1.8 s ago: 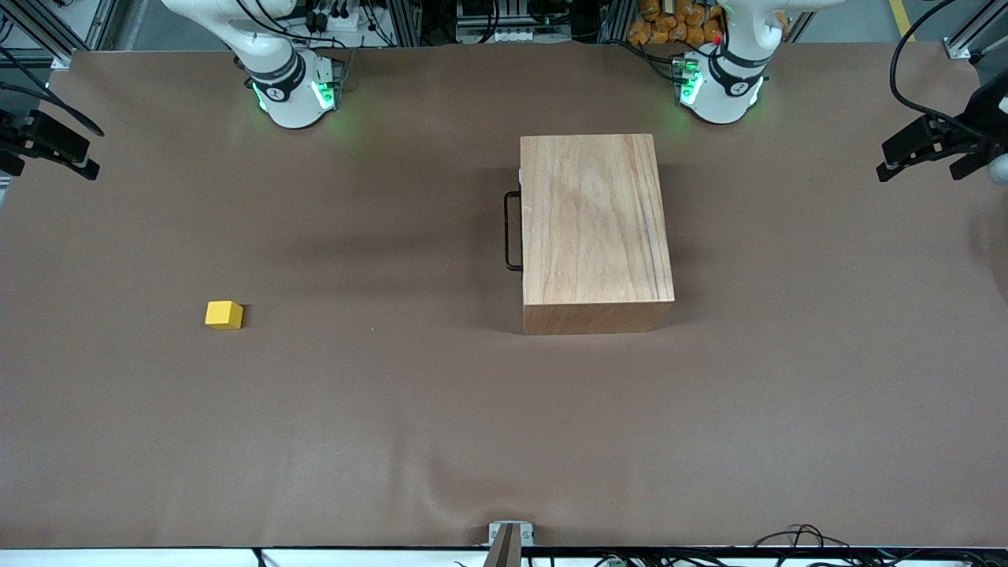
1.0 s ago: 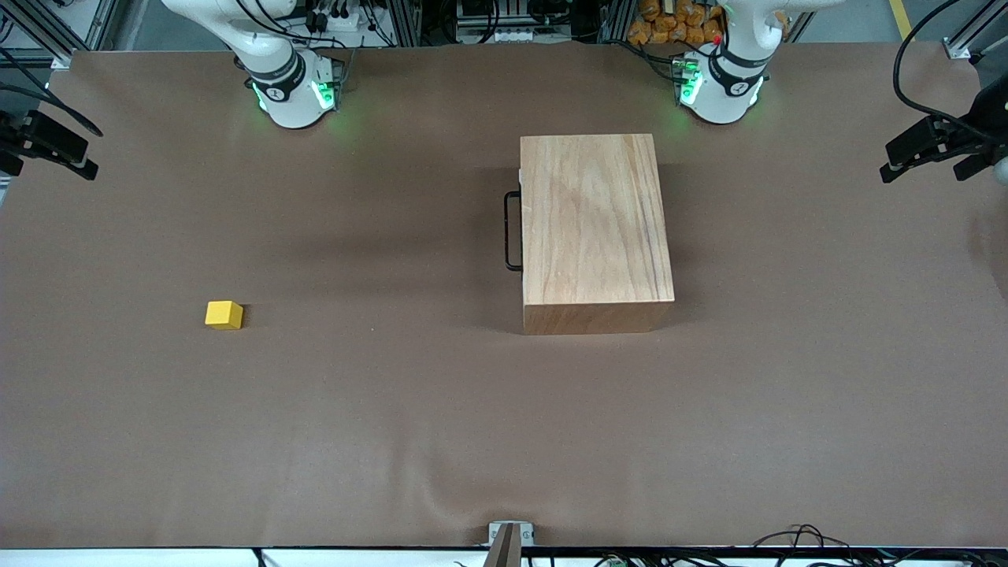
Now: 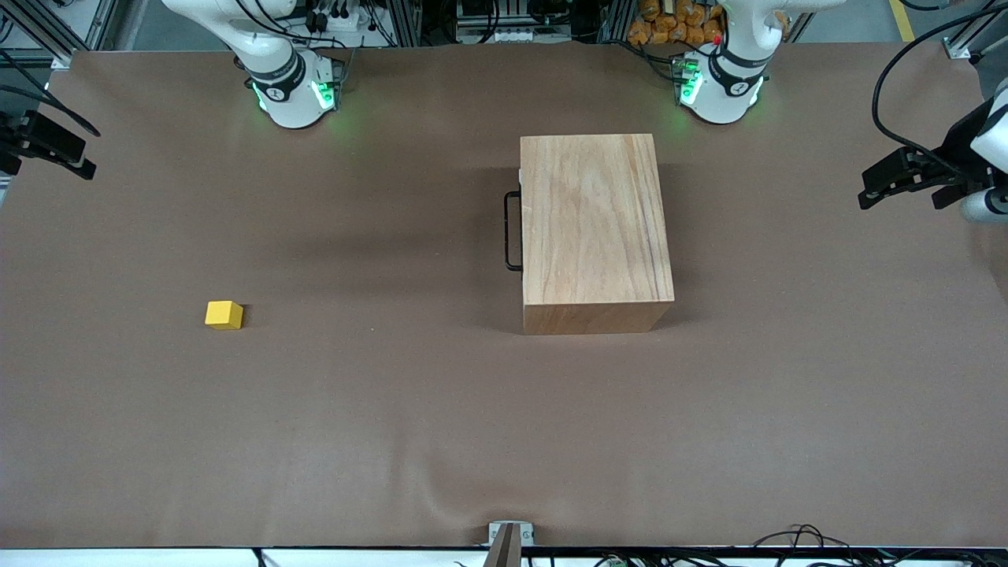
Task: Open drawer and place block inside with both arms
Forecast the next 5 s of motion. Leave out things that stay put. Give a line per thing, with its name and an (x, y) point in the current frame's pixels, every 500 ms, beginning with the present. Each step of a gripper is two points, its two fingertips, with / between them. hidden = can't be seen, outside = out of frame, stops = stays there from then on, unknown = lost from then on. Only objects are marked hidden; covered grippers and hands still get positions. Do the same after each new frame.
robot's left gripper: (864, 204)/(932, 202) (828, 209)/(893, 206) (769, 212)/(833, 209) (651, 220)/(713, 215) (526, 234)/(581, 227) (472, 225)/(522, 217) (453, 229)/(498, 219) (465, 233)/(506, 223) (471, 236)/(512, 226) stops

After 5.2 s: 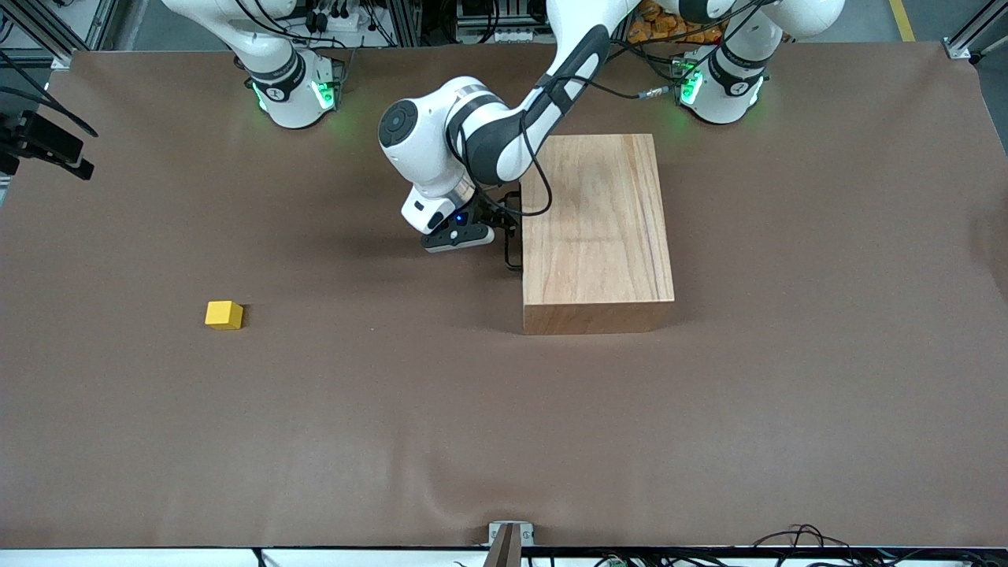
wooden drawer with black handle: (583, 232) (582, 232) (578, 232) (575, 232) (569, 232) (565, 232) (559, 232) (554, 232) (547, 232) (541, 232) (535, 232)
robot's left gripper: (468, 239)/(509, 232) (465, 240)/(506, 233) (459, 241)/(500, 235) (456, 241)/(497, 235) (448, 241)/(491, 237) (443, 242)/(486, 238) (437, 242)/(480, 238) (429, 243)/(473, 241) (425, 244)/(469, 241) (417, 244)/(461, 241) (409, 242)/(453, 240)

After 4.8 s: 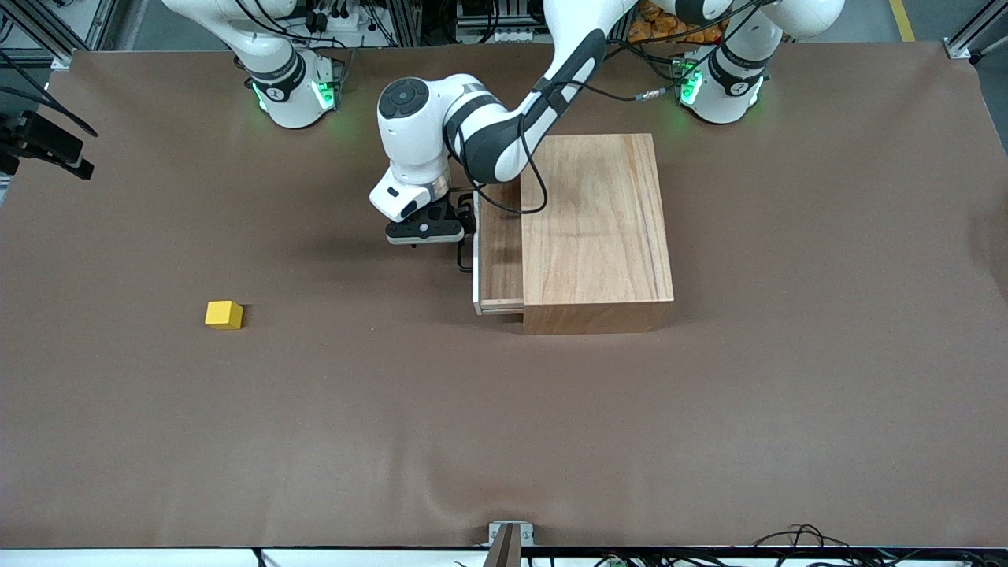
yellow block: (224, 315) (224, 315) (224, 315) (224, 315) (224, 315) (224, 315) (221, 315) (221, 314) (244, 307) (330, 286) (399, 261)
robot's left gripper: (413, 242)/(457, 240) (403, 241)/(448, 241) (396, 239)/(441, 239) (418, 244)/(472, 238) (586, 243)/(652, 231) (734, 249)/(798, 230) (827, 245)/(893, 226) (834, 238)/(892, 221) (828, 212)/(884, 205) (837, 215)/(896, 213) (890, 216)/(954, 215)
robot's right gripper: (18, 168)/(88, 173) (18, 168)/(88, 173) (19, 169)/(89, 173) (38, 189)/(104, 193) (108, 256)/(161, 262) (177, 304)/(220, 305) (201, 311)/(240, 309) (207, 311)/(230, 309) (234, 298)/(257, 301) (335, 267)/(359, 278) (442, 219)/(466, 233)

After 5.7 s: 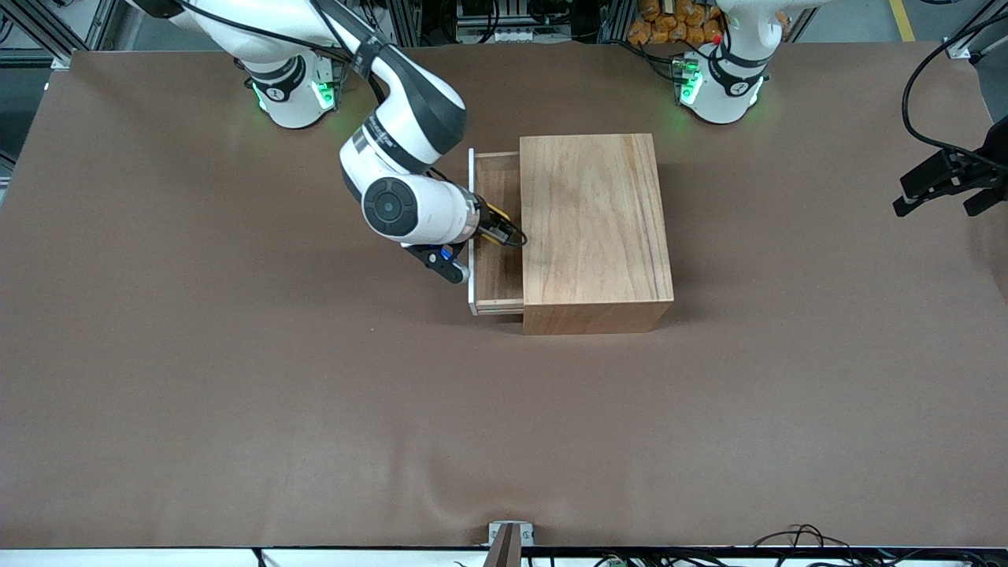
robot's left gripper: (900, 212)/(966, 210) (911, 210)/(977, 209) (912, 206)/(978, 204) (902, 196)/(968, 196) (886, 196)/(952, 194) (883, 196)/(949, 195) (868, 187)/(934, 188) (870, 174)/(935, 175) stops
robot's right gripper: (486, 211)/(509, 226) (474, 210)/(512, 237) (387, 254)/(426, 285) (250, 278)/(292, 303) (85, 242)/(145, 247) (58, 189)/(122, 196) (24, 182)/(94, 185) stops

